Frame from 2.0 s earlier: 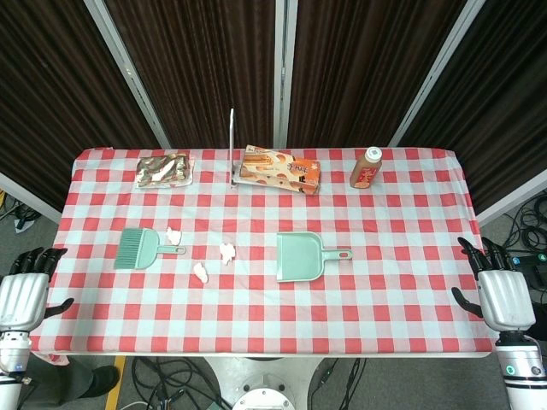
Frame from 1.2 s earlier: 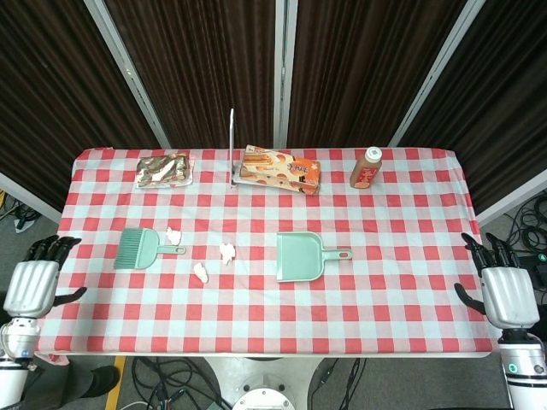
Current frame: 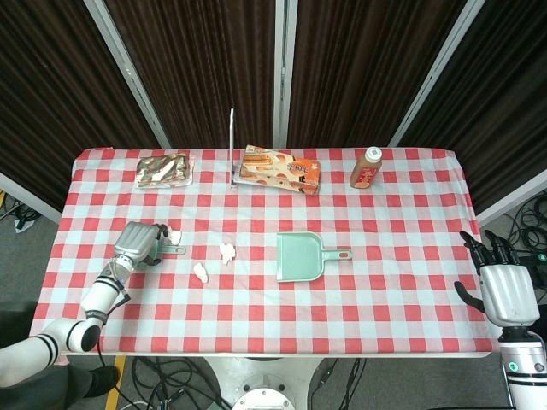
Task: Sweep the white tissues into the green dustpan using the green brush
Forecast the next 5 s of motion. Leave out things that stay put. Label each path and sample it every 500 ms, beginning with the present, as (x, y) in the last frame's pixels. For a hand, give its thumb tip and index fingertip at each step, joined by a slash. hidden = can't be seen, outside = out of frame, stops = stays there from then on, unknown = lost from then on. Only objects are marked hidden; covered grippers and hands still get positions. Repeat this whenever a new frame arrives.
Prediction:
left robot hand: (160, 261)/(167, 232) (164, 258)/(169, 236) (161, 257)/(166, 237) (162, 257)/(170, 233) (167, 257)/(176, 232) (169, 257)/(178, 232) (168, 257)/(178, 234) (166, 254)/(173, 232) (160, 243)/(161, 226) (155, 248)/(156, 232) (155, 249)/(156, 233)
right robot hand: (456, 283)/(461, 231) (459, 284)/(465, 233) (459, 286)/(466, 235) (463, 288)/(470, 237) (465, 289)/(473, 238) (467, 290)/(476, 239) (468, 290)/(475, 239) (445, 287)/(447, 241) (392, 278)/(379, 245) (347, 263)/(336, 241) (338, 263)/(327, 241)

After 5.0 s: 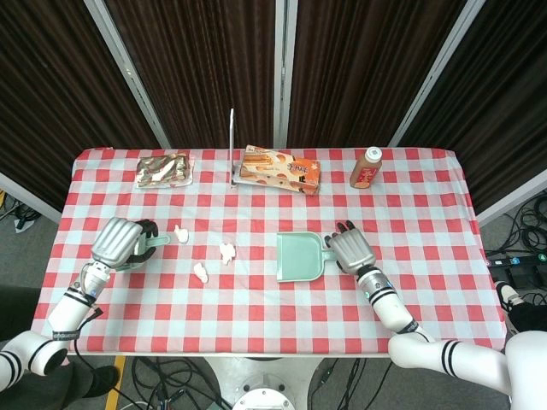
green brush: (137, 248) (133, 242) (145, 236) (179, 241) (210, 250) (224, 253) (202, 260) (207, 270) (226, 270) (245, 265) (242, 257)
green dustpan: (306, 256) (302, 258) (291, 255) (281, 255) (274, 257) (267, 259) (274, 262) (269, 266) (264, 267) stops
white tissue: (182, 234) (182, 234) (182, 234) hidden hidden (233, 260) (230, 261) (231, 261) (243, 266) (258, 268) (259, 261)
white tissue: (227, 252) (227, 252) (227, 252) (227, 252) (228, 253) (243, 256) (255, 261) (250, 266) (249, 267) (262, 268) (268, 265)
white tissue: (201, 272) (201, 272) (201, 272) (201, 272) (206, 276) (219, 282) (220, 284) (220, 284) (225, 287) (253, 282) (268, 279)
left robot hand: (155, 249)/(156, 233) (151, 241)/(152, 227) (161, 234)/(163, 220) (197, 241)/(199, 227) (226, 250)/(228, 236) (238, 250)/(239, 235) (213, 258)/(213, 243) (219, 268)/(218, 254) (238, 268)/(238, 254) (258, 261)/(255, 247) (254, 254)/(252, 239)
right robot hand: (338, 263)/(327, 241) (332, 260)/(321, 239) (321, 256)/(311, 236) (308, 255)/(300, 237) (303, 257)/(292, 237) (297, 260)/(286, 239) (302, 259)/(291, 240) (295, 261)/(285, 243) (290, 262)/(279, 243) stops

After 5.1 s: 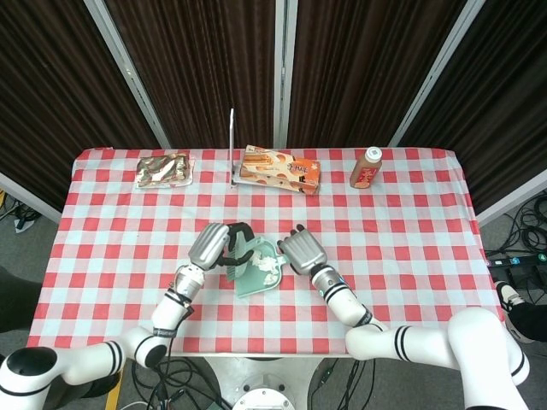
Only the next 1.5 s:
green brush: (240, 255) (186, 244) (172, 256) (173, 256)
green dustpan: (262, 267) (271, 263) (278, 261) (278, 261)
white tissue: (259, 259) (266, 254) (273, 251) (273, 251)
white tissue: (268, 264) (278, 261) (285, 259) (285, 259)
left robot hand: (252, 252)/(250, 237) (202, 244)/(202, 230) (182, 260)/(191, 237) (146, 249)/(150, 208)
right robot hand: (291, 265)/(279, 244) (302, 262)/(290, 240) (315, 266)/(294, 226) (357, 248)/(344, 203)

